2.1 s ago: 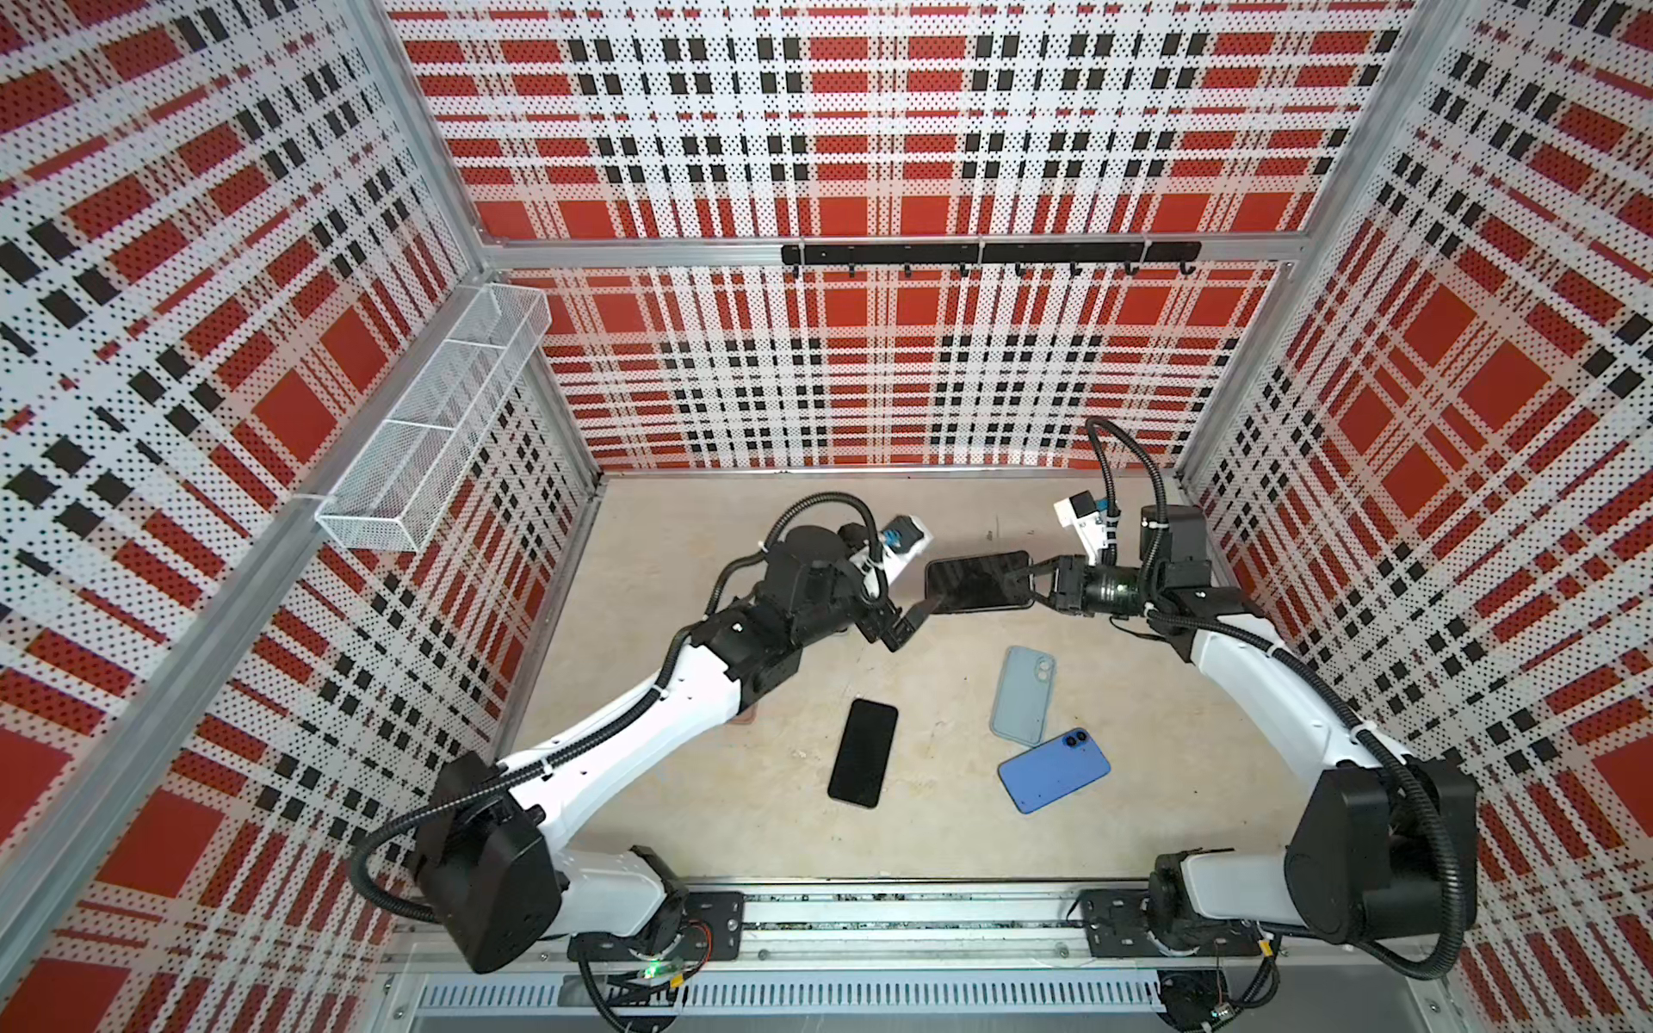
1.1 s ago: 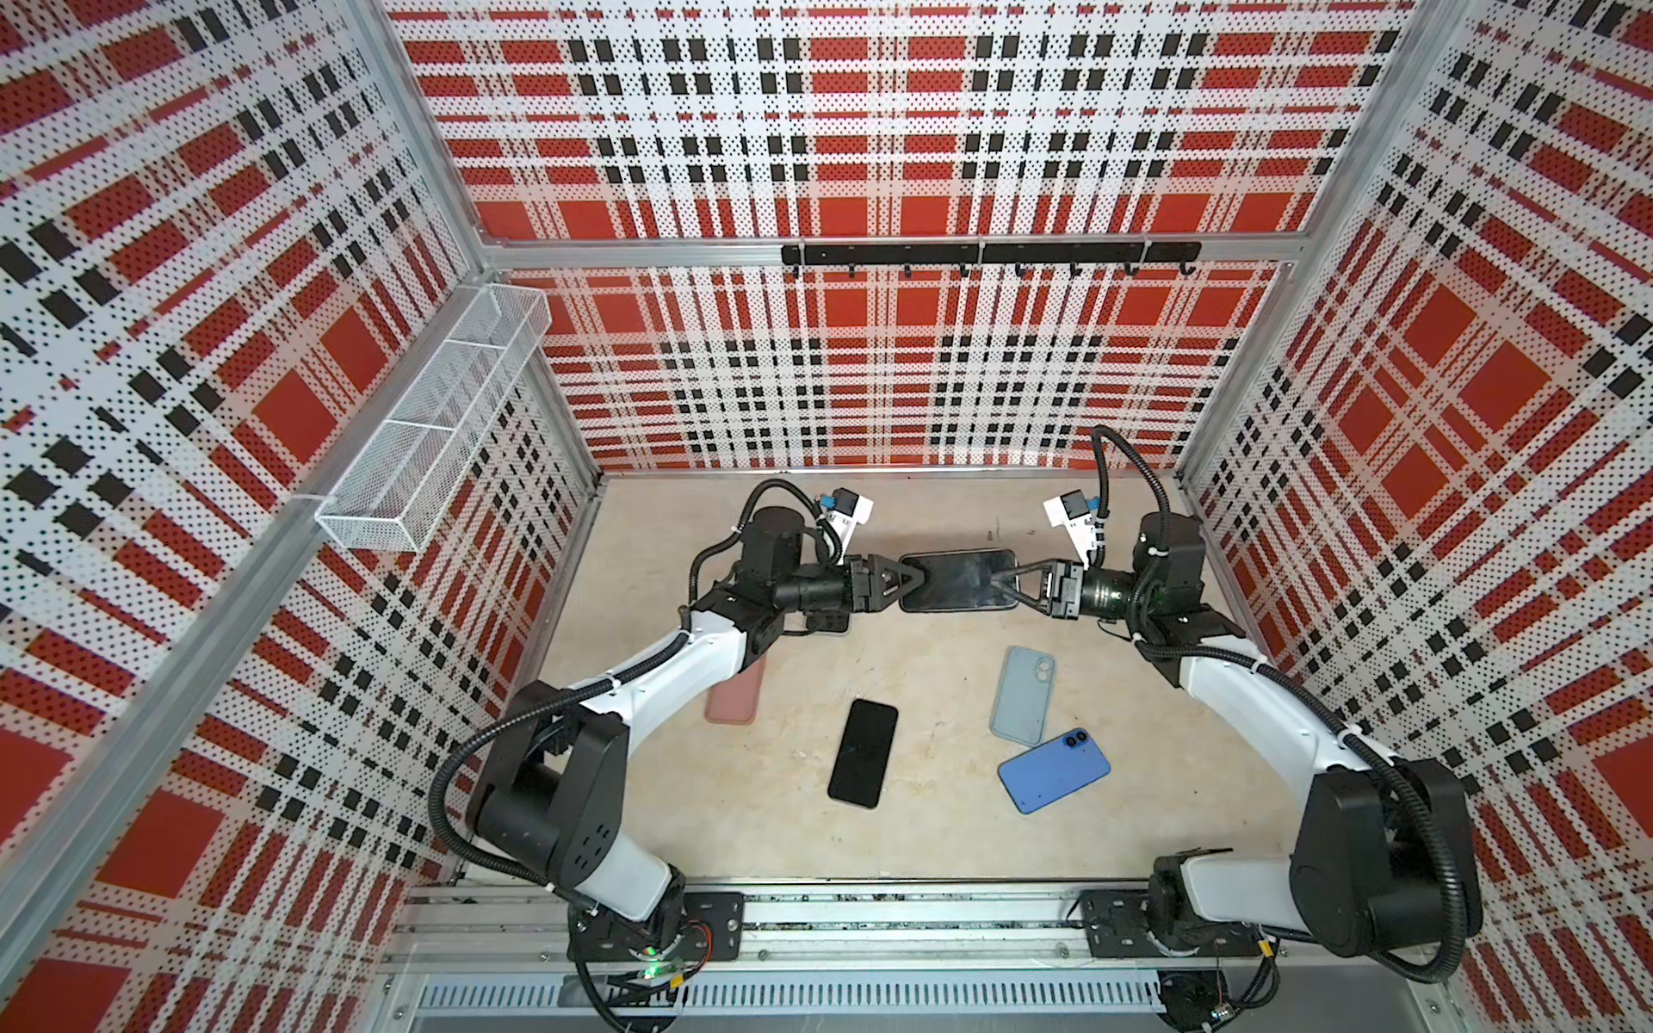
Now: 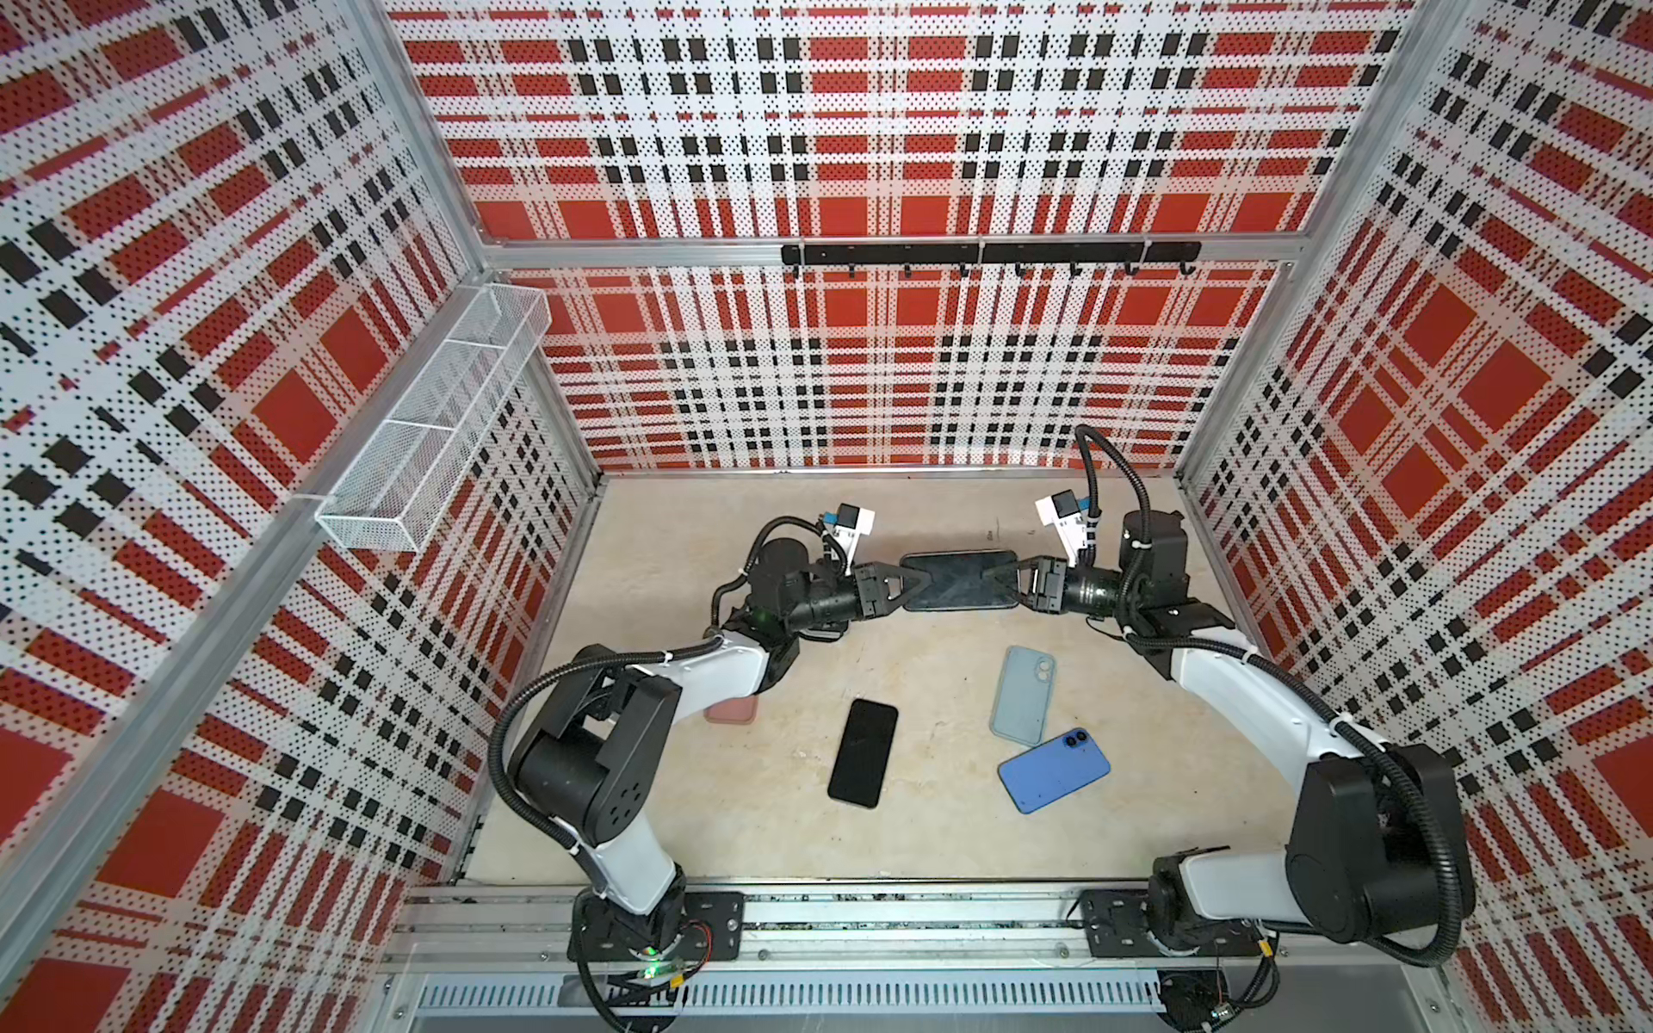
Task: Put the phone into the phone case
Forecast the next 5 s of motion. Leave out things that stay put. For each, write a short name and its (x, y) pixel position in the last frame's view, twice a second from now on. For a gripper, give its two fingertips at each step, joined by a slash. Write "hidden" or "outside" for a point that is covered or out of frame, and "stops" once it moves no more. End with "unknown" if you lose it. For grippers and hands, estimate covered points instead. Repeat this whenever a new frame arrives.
black cased phone: (958, 578) (963, 569) (963, 566) (958, 566) (956, 535) (956, 535) (951, 539) (953, 539) (953, 537) (951, 557) (923, 579)
robot's left gripper: (925, 581)/(930, 580) (928, 567)/(929, 567) (926, 564)/(927, 564) (923, 562)/(924, 562) (922, 534)/(923, 534) (922, 535)/(923, 535) (919, 536)/(921, 536) (922, 537)/(923, 536) (922, 534)/(923, 533) (842, 530)/(858, 517) (779, 548)/(830, 537)
robot's right gripper: (983, 577)/(988, 577) (1000, 541)/(1001, 542) (1003, 537)/(1003, 537) (1003, 539)/(1005, 539) (1004, 556)/(1007, 556) (1001, 546)/(1001, 546) (999, 552)/(1000, 554) (999, 549)/(1000, 554) (995, 530)/(995, 531) (995, 552)/(996, 554) (943, 590)/(946, 592)

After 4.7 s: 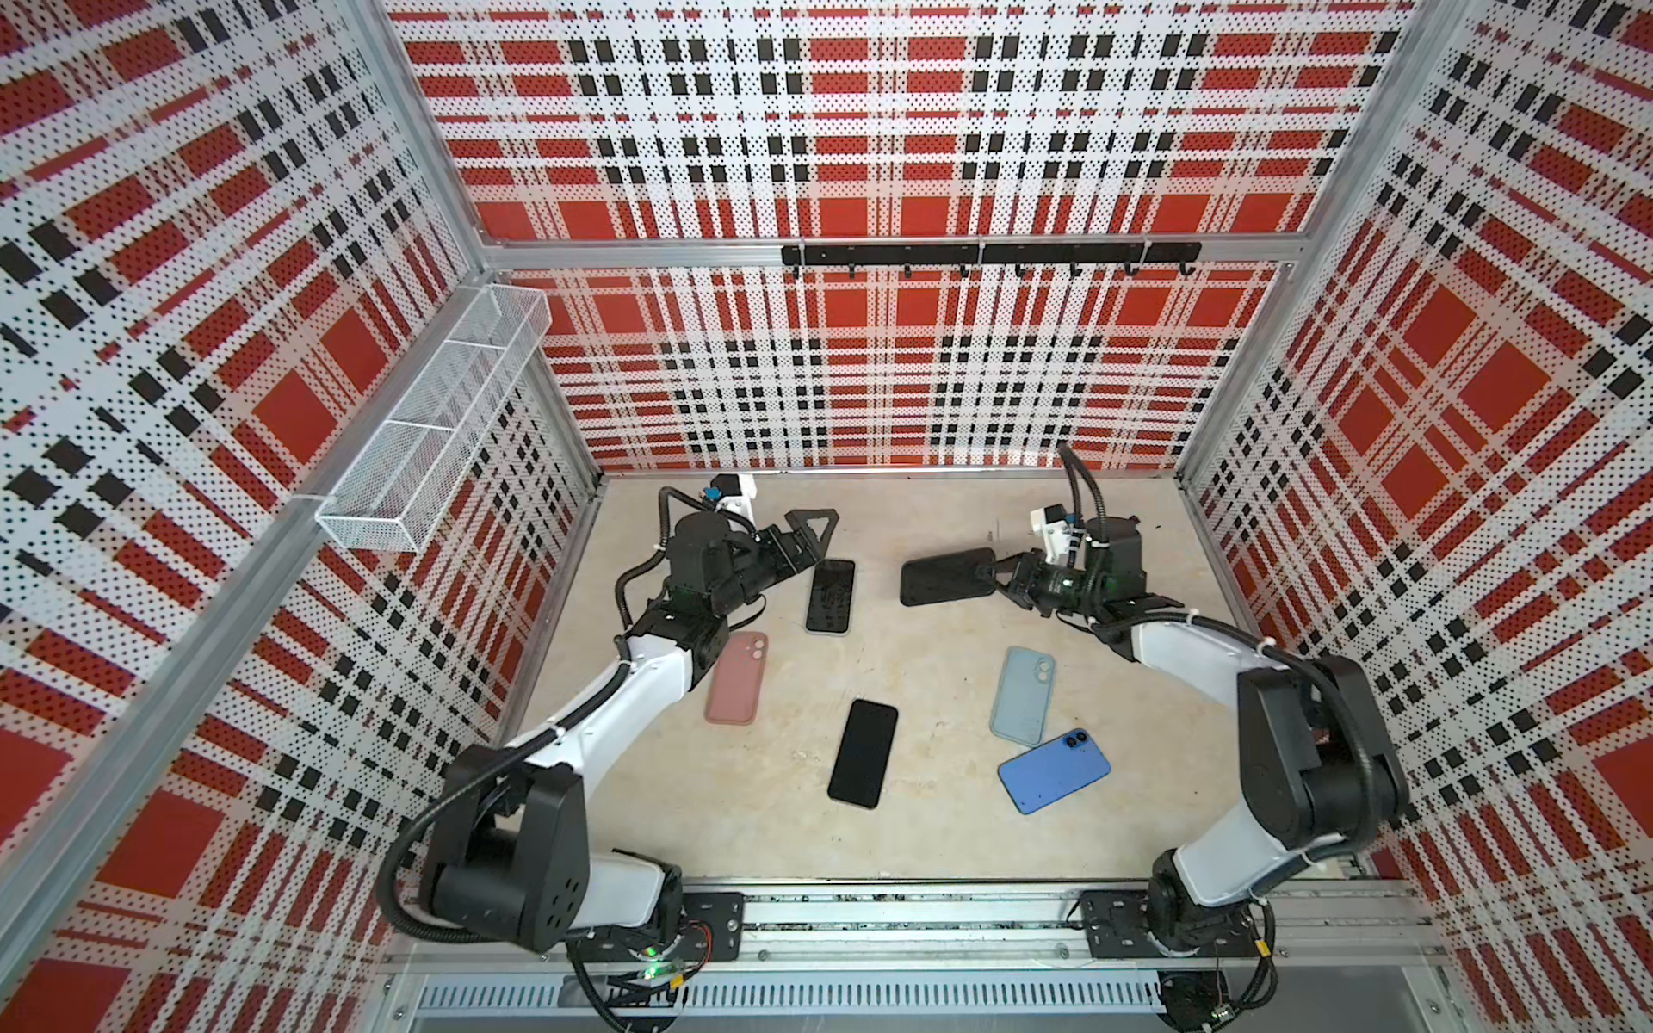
black cased phone: (948, 576) (907, 581) stops
blue phone with black screen: (1054, 770) (1054, 770) (1054, 770) (1054, 770) (1054, 770) (1054, 770) (1055, 770) (1056, 770) (1055, 768) (1014, 764) (984, 756)
robot's left gripper: (799, 534)/(836, 515) (770, 571)/(822, 559) (750, 577)/(803, 560) (753, 607)/(813, 595) (912, 679)/(964, 730) (1018, 755)/(1049, 823) (1028, 753)/(1057, 815) (1023, 751)/(1052, 810) (1015, 750)/(1044, 804) (990, 758)/(1015, 804) (945, 749)/(970, 792)
robot's right gripper: (981, 569)/(983, 571) (935, 573)/(937, 575) (936, 577)/(944, 584) (968, 575)/(989, 585) (1091, 591)/(1118, 609) (1166, 617)/(1188, 646) (1159, 629)/(1181, 658) (1162, 628)/(1183, 657) (1157, 630)/(1177, 659) (1139, 628)/(1159, 655) (1072, 662)/(1091, 682)

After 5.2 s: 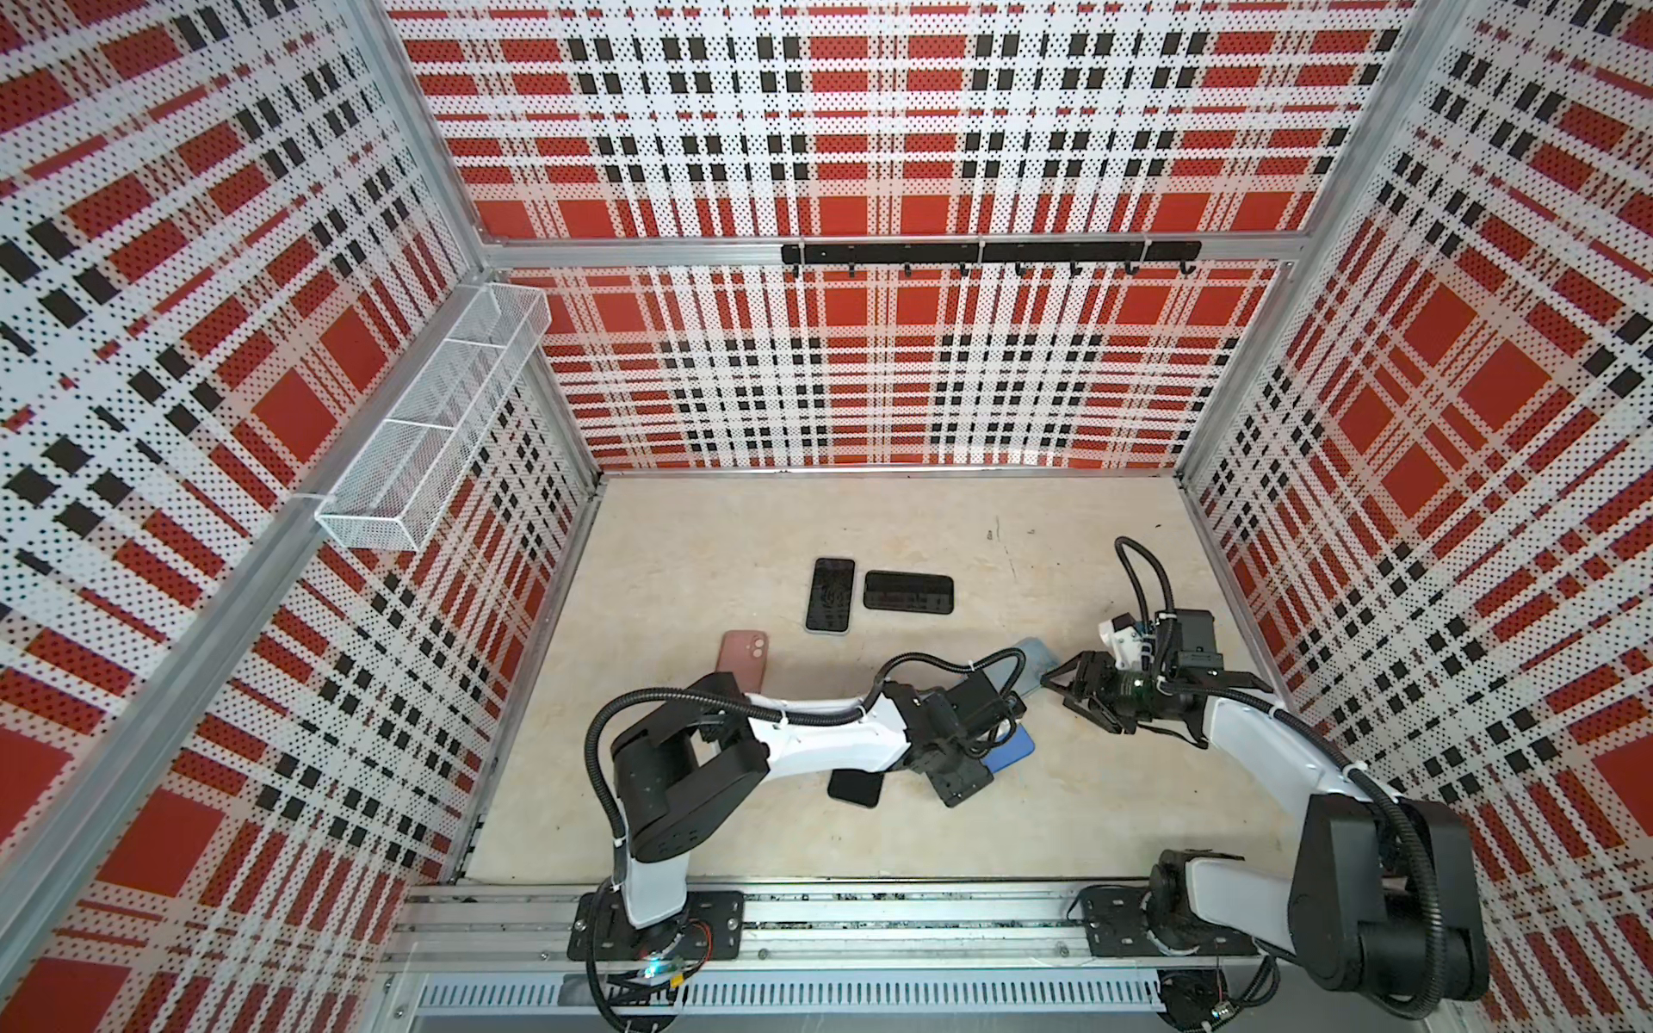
blue phone with black screen: (982, 752) (984, 743) (981, 733) (977, 704) (970, 653) (976, 628) (925, 640) (920, 612) (907, 616) (906, 611) (903, 583)
robot's left gripper: (947, 740)/(973, 783) (950, 728)/(976, 770) (949, 725)/(976, 765) (958, 721)/(984, 757) (900, 622)/(952, 664) (862, 617)/(902, 603) (876, 619)/(901, 584) (874, 627)/(895, 592) (894, 602)/(904, 584) (902, 594)/(903, 591) (880, 562)/(881, 559)
robot's right gripper: (1046, 679)/(1066, 699) (1024, 715)/(1041, 736) (1007, 705)/(1012, 715) (1009, 698)/(1010, 699) (1023, 620)/(1025, 620) (966, 623)/(967, 620) (929, 667)/(929, 664) (919, 642)/(919, 639) (906, 647)/(907, 644) (905, 646)/(906, 643) (919, 660)/(925, 646)

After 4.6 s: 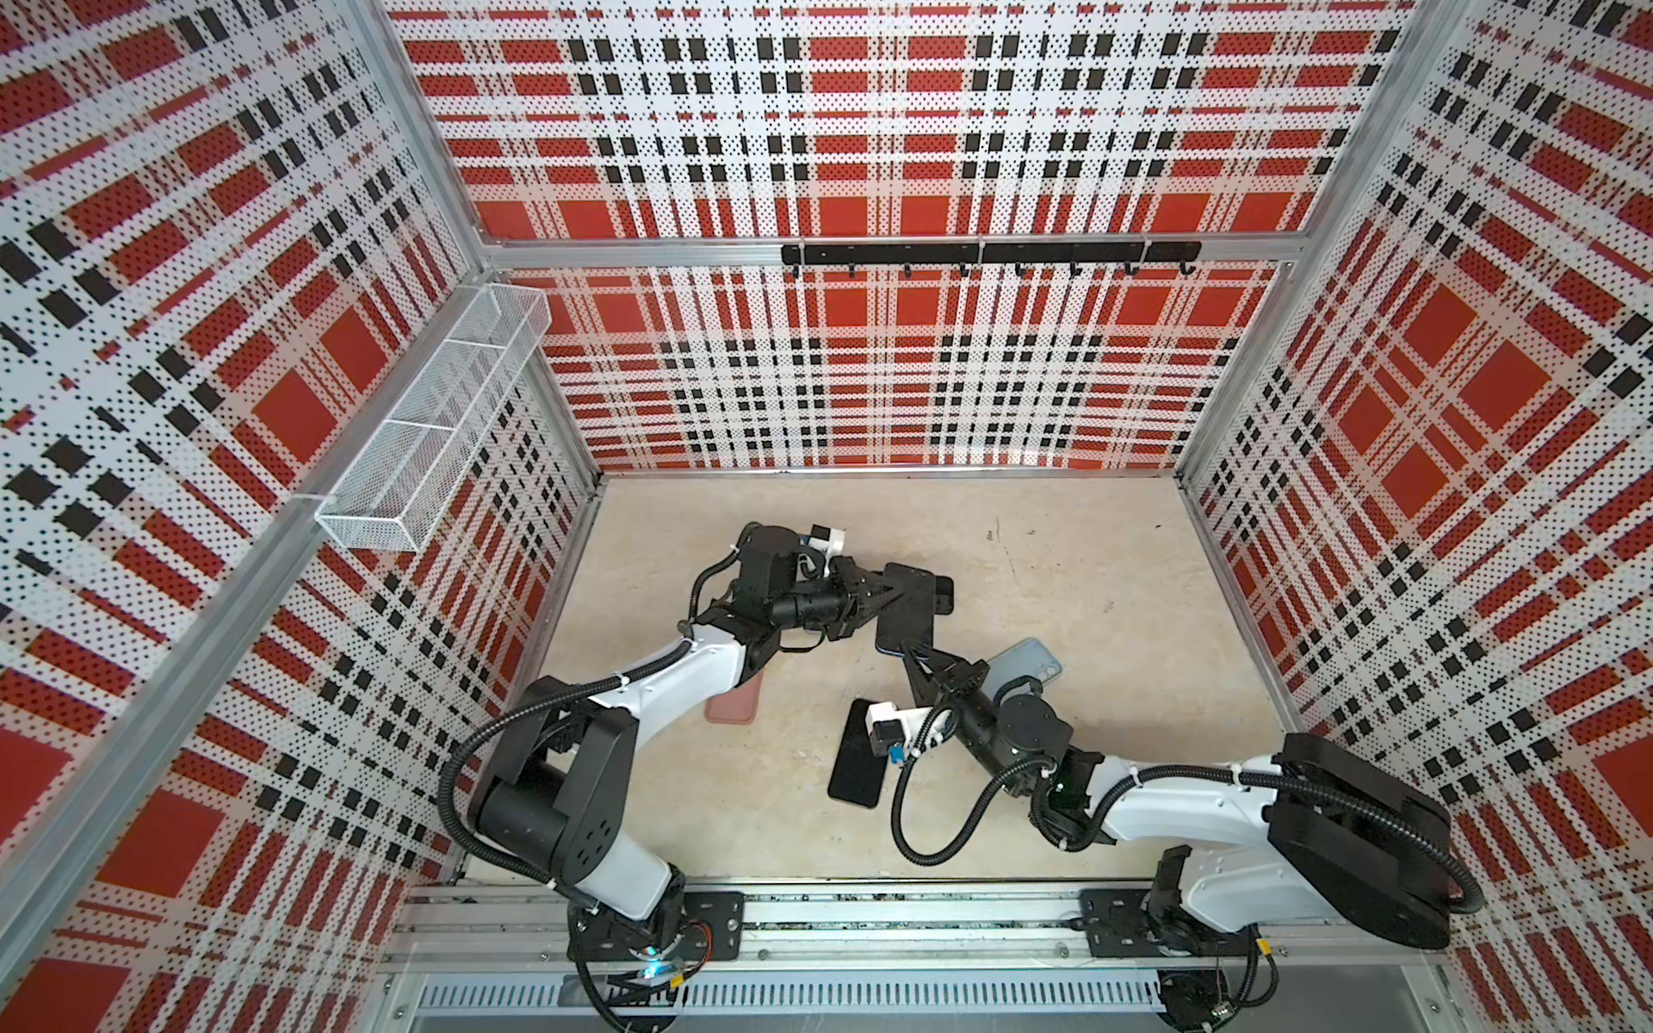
blue phone with black screen: (907, 609) (902, 577) (897, 544) (903, 534) (901, 540) (903, 540) (913, 540) (943, 540) (980, 562) (965, 604) (962, 614)
robot's left gripper: (902, 593)/(903, 590) (872, 546)/(874, 544) (874, 515)/(874, 512) (885, 516)/(885, 514) (884, 522)/(884, 520) (886, 524)/(886, 522) (886, 524)/(886, 521) (842, 552)/(846, 523) (718, 688)/(745, 634) (714, 776)/(732, 728) (722, 752)/(732, 712)
robot's right gripper: (905, 645)/(906, 642) (922, 659)/(931, 641) (978, 583)/(995, 581) (957, 549)/(955, 559) (945, 533)/(941, 544) (927, 548)/(925, 553) (925, 551)/(924, 553) (975, 547)/(975, 548) (999, 566)/(1000, 567) (987, 610)/(989, 610) (984, 616)/(986, 616)

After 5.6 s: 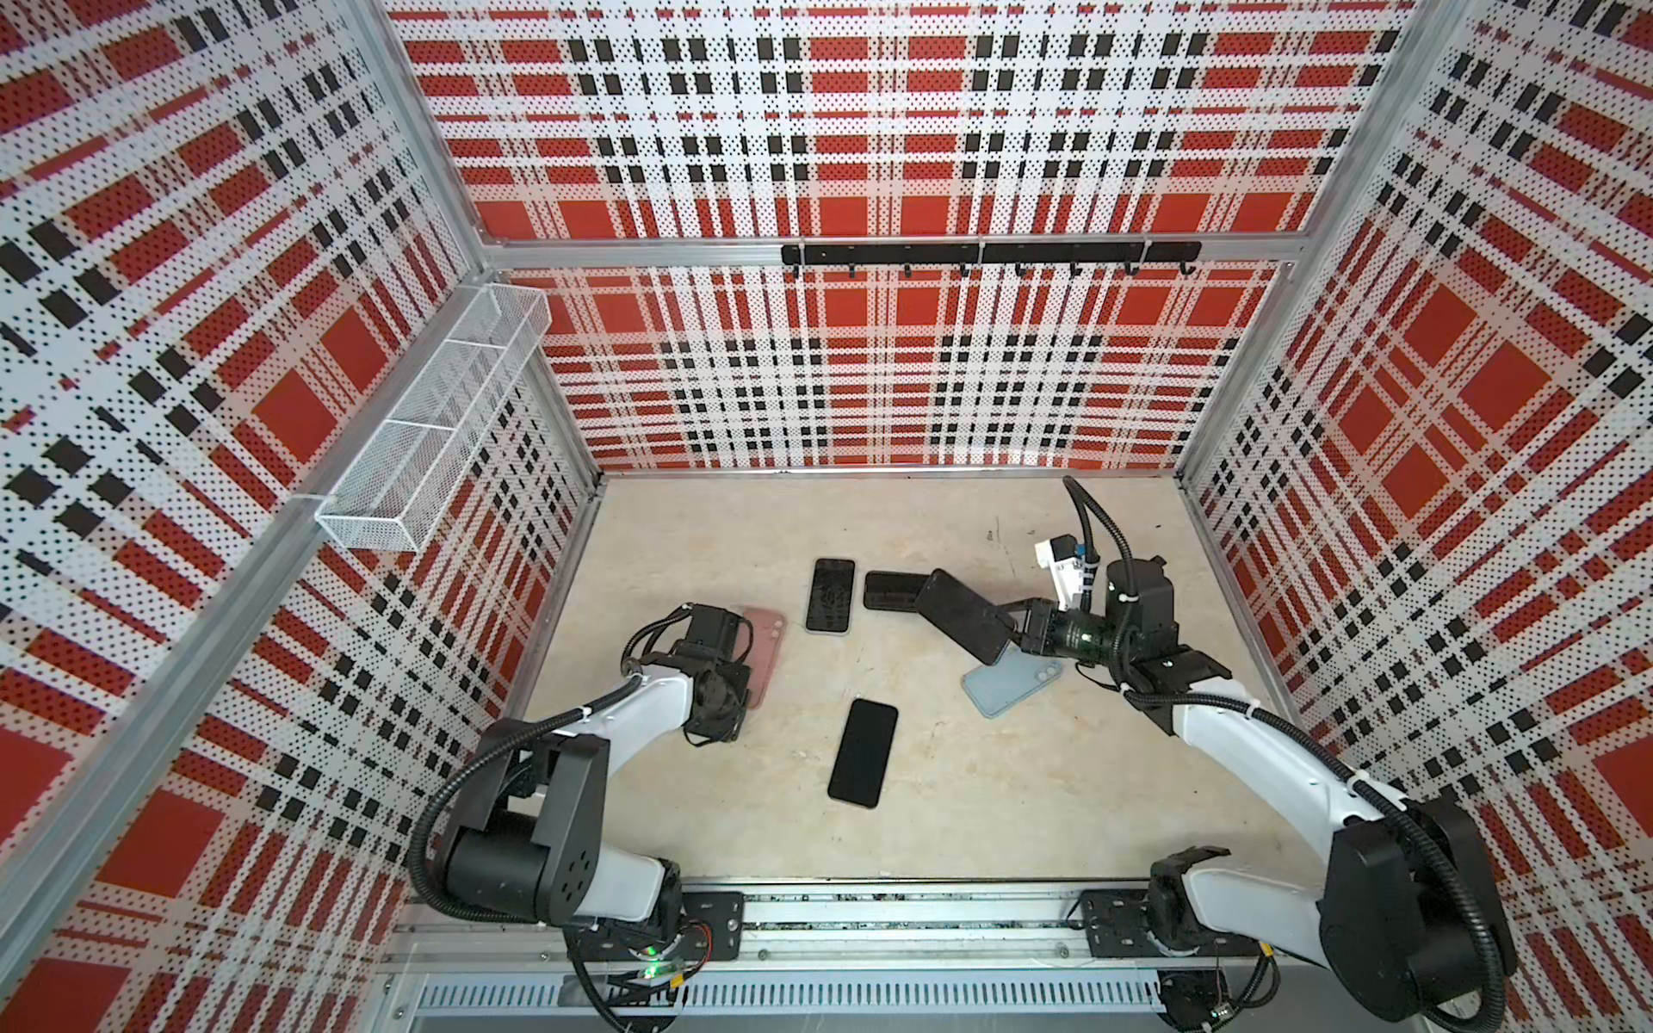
blue phone with black screen: (963, 615) (978, 595) (983, 595) (971, 608) (944, 619) (918, 629) (893, 645) (882, 661) stops
pink phone case: (752, 656) (796, 604) (853, 619) (882, 659) stops
robot's left gripper: (737, 709)/(738, 708) (735, 664)/(735, 664) (827, 646)/(827, 646) (835, 657)/(835, 657) (829, 675)/(831, 676) (819, 659)/(833, 658) (792, 663)/(830, 645) (824, 682)/(856, 659) stops
robot's right gripper: (986, 613)/(988, 613) (993, 602)/(995, 602) (1017, 582)/(1019, 583) (1002, 601)/(1003, 602) (970, 620)/(971, 621) (945, 619)/(946, 620) (912, 632)/(913, 633) (901, 644)/(902, 645) stops

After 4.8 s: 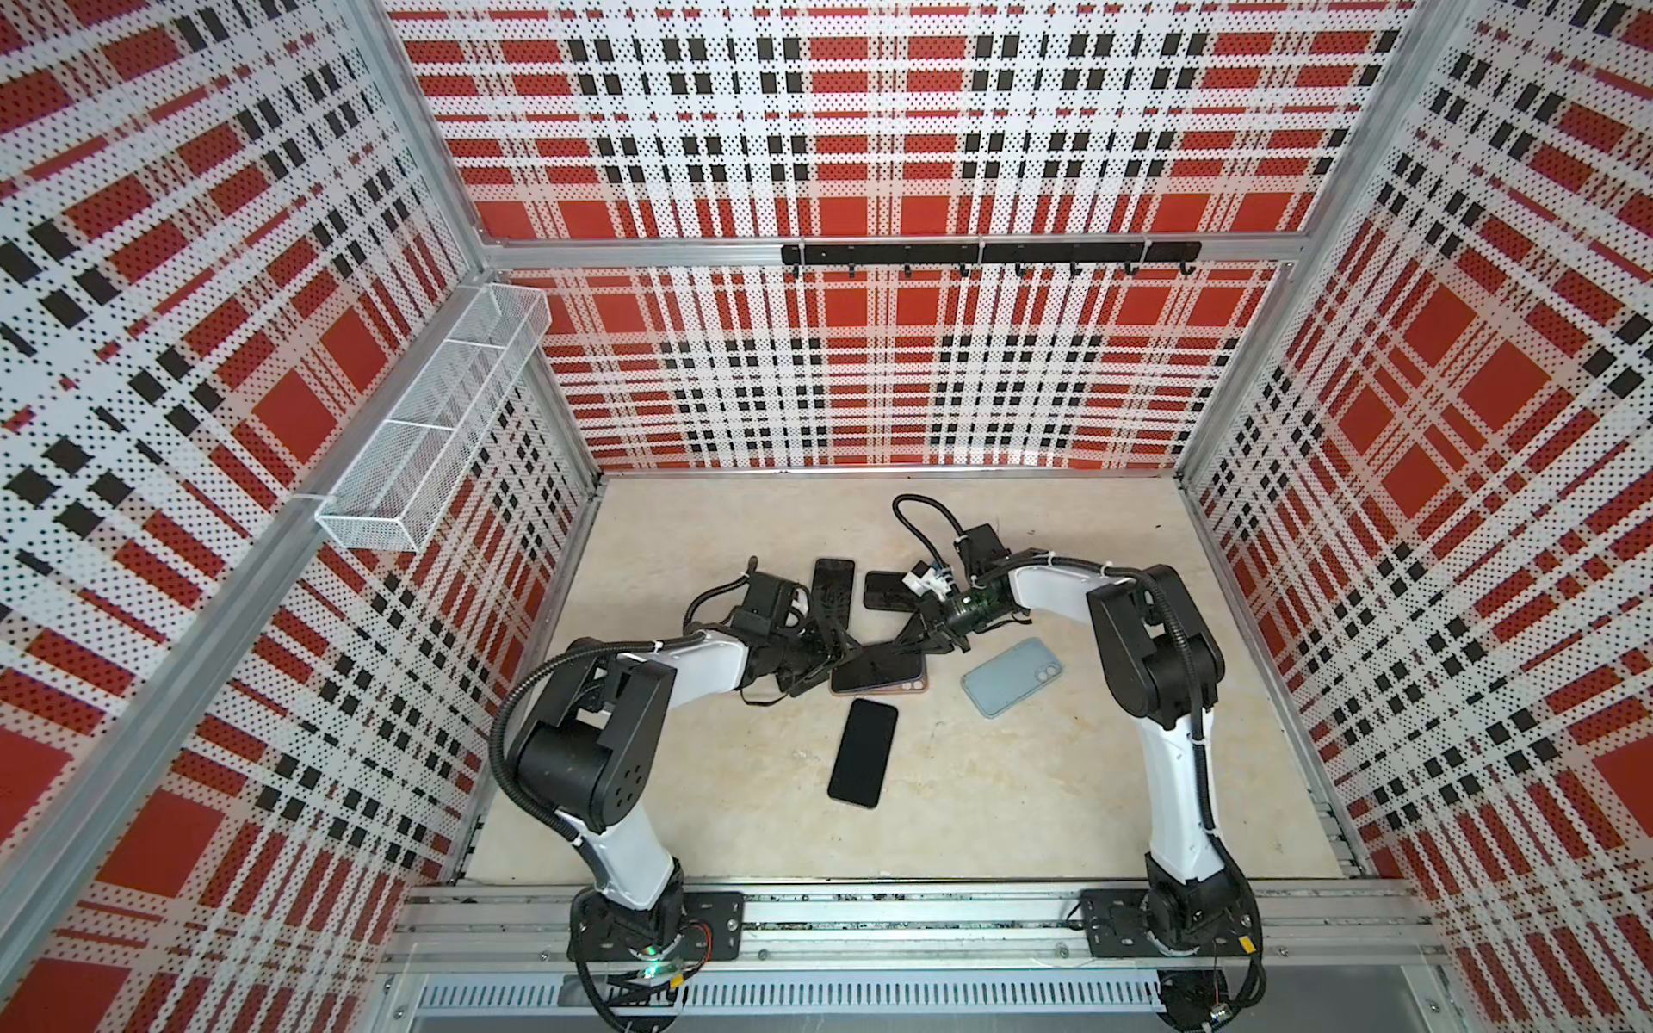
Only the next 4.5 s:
robot's left gripper: (832, 674)/(863, 652) (836, 674)/(867, 652) (839, 675)/(869, 653) (839, 675)/(869, 654) (840, 675)/(869, 654) (839, 674)/(869, 653) (835, 675)/(865, 654) (827, 680)/(858, 660) (814, 671)/(853, 650) (803, 631)/(855, 624)
robot's right gripper: (894, 650)/(897, 652) (893, 641)/(905, 646) (900, 628)/(923, 633) (917, 638)/(936, 639) (918, 650)/(928, 649) (908, 646)/(924, 641) (898, 660)/(923, 650) (893, 678)/(922, 666) (896, 683)/(925, 674) (906, 663)/(931, 665)

